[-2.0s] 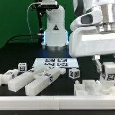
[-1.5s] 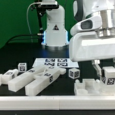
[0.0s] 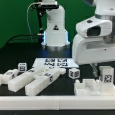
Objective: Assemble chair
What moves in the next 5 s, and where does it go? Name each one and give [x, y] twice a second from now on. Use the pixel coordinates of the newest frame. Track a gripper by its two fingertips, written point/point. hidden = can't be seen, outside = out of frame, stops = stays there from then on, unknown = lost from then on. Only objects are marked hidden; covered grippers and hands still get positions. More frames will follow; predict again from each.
gripper: [98, 76]/outside [103, 75]/[113, 75] [105, 76]/[114, 79] [100, 74]/outside [97, 76]/outside [102, 77]/outside [102, 77]/[113, 78] [102, 77]/[110, 80] [94, 78]/outside [97, 79]/outside [102, 78]/[113, 77]

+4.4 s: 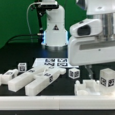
gripper: [97, 78]/outside [102, 78]/[113, 77] [102, 77]/[110, 80] [100, 76]/[110, 80] [97, 75]/outside [100, 77]/outside [104, 77]/[114, 77] [103, 77]/[111, 80] [103, 77]/[113, 80] [97, 78]/outside [98, 80]/[114, 79]

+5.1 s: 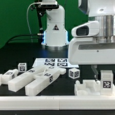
white chair leg: [107, 84] [107, 84] [107, 84] [107, 84] [107, 84] [107, 84] [107, 84] [104, 84] [102, 83] stops
white chair seat: [95, 90] [95, 90] [95, 90] [95, 90] [95, 90] [95, 90] [95, 89] [92, 89] [90, 89] stops
gripper: [99, 79]/[114, 79] [103, 78]/[112, 81] [104, 77]/[108, 81] [97, 78]/outside [99, 80]/outside [103, 80]/[113, 81] [107, 80]/[112, 83] [109, 80]/[109, 84] [102, 66]/[105, 72] [98, 60]/[102, 65] [91, 59]/[99, 63]

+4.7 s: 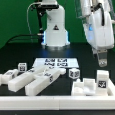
gripper: [98, 60]/[102, 65] [79, 58]/[88, 61] [76, 59]/[87, 62] [50, 61]/[65, 63] [38, 63]/[53, 64] [36, 63]/[50, 65] [18, 64]/[35, 64] [14, 65]/[32, 65] [4, 65]/[21, 65] outside/[14, 68] outside/[15, 72]

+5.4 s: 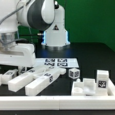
white chair leg: [10, 76] [21, 68] [33, 59] [39, 58] [63, 59] [74, 60] [93, 62] [92, 66] [92, 68] stops
gripper: [2, 74]/[17, 76] [8, 72]/[16, 73] [31, 55]/[38, 55] [33, 56]/[40, 56] [60, 57]/[67, 58] [74, 58]/[81, 58] [88, 59]/[96, 59] [89, 65]/[96, 65] [83, 64]/[98, 65] [85, 61]/[102, 61] [82, 62]/[99, 61]

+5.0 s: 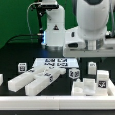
white chair leg: [92, 68] [92, 68] [92, 68] [92, 68] [89, 63] [84, 55] [80, 51] [78, 61] [79, 68] [80, 73] [79, 76]
gripper: [82, 62]/[99, 61] [84, 63]/[101, 64] [83, 65]/[99, 68] [84, 68]/[97, 71] [83, 61]/[91, 62] [77, 46]/[86, 46] [75, 45]/[85, 45] [73, 49]/[83, 49] [73, 57]/[84, 57] [74, 62]/[85, 62] [73, 66]/[84, 66]

